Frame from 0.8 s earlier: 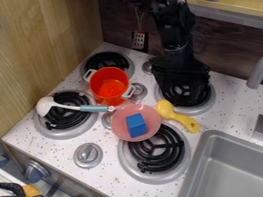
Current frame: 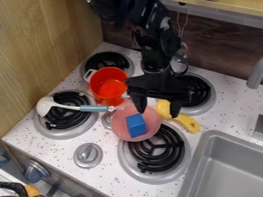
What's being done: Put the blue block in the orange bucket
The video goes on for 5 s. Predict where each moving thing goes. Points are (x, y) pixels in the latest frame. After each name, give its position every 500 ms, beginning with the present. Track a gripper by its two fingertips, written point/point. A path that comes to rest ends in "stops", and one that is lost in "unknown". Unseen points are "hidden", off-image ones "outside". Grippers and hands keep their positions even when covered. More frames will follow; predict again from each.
blue block: (136, 125) (136, 125) (136, 125) (137, 125) (139, 125) (141, 115) (136, 100) (122, 80) (114, 71) (110, 86) (107, 94)
robot gripper: (141, 113)/(174, 118) (134, 116)/(166, 116) (126, 119)/(157, 115) (126, 126)/(155, 121) (128, 130)/(157, 125) (130, 119)/(155, 115) (126, 104)/(148, 101) (112, 85)/(133, 83) (104, 76)/(124, 75) (100, 76)/(125, 75) (98, 76)/(126, 75)

